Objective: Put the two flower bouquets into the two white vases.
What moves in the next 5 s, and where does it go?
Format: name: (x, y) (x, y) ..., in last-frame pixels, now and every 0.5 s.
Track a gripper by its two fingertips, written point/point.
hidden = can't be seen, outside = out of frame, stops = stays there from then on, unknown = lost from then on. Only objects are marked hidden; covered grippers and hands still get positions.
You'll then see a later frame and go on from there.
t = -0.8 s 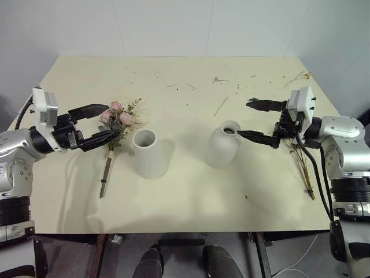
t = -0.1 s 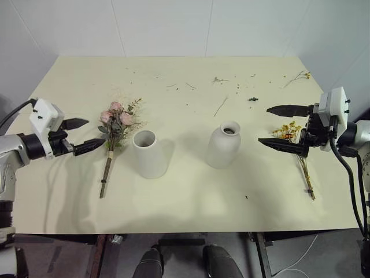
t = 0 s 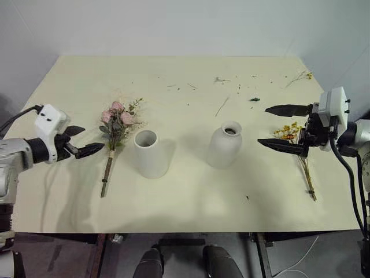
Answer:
pink rose bouquet: (116, 136) (118, 135) (113, 109) (90, 32) (112, 38) (129, 46) (142, 68) (144, 82) (138, 86) (135, 89) (134, 87)
yellow dried flower bouquet: (298, 154) (298, 154) (298, 154) (298, 154) (298, 154) (298, 154) (298, 154) (298, 154) (298, 154) (298, 154) (298, 92)
left gripper: (86, 129)/(105, 145) (109, 153)/(119, 160) (116, 143)/(120, 145) (108, 81)/(109, 83) (131, 89)/(133, 91) (147, 97)/(149, 100) (144, 106)/(154, 120) (136, 113)/(151, 137) (133, 119)/(145, 147) (129, 123)/(140, 153) (135, 117)/(145, 147)
right gripper: (265, 110)/(257, 140) (262, 112)/(257, 144) (261, 110)/(256, 143) (262, 105)/(256, 137) (264, 104)/(255, 135) (264, 103)/(253, 133) (267, 103)/(255, 134) (277, 118)/(266, 142) (290, 143)/(283, 155) (301, 163)/(298, 166) (298, 111)/(296, 113)

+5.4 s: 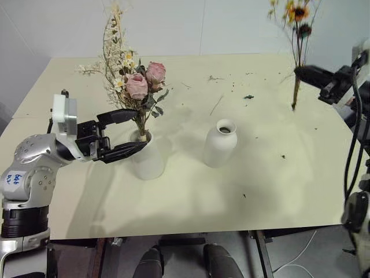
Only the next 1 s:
yellow dried flower bouquet: (298, 42) (264, 38) (235, 64)
right gripper: (295, 69)/(294, 71) (254, 70)/(252, 73) (231, 89)/(228, 93)

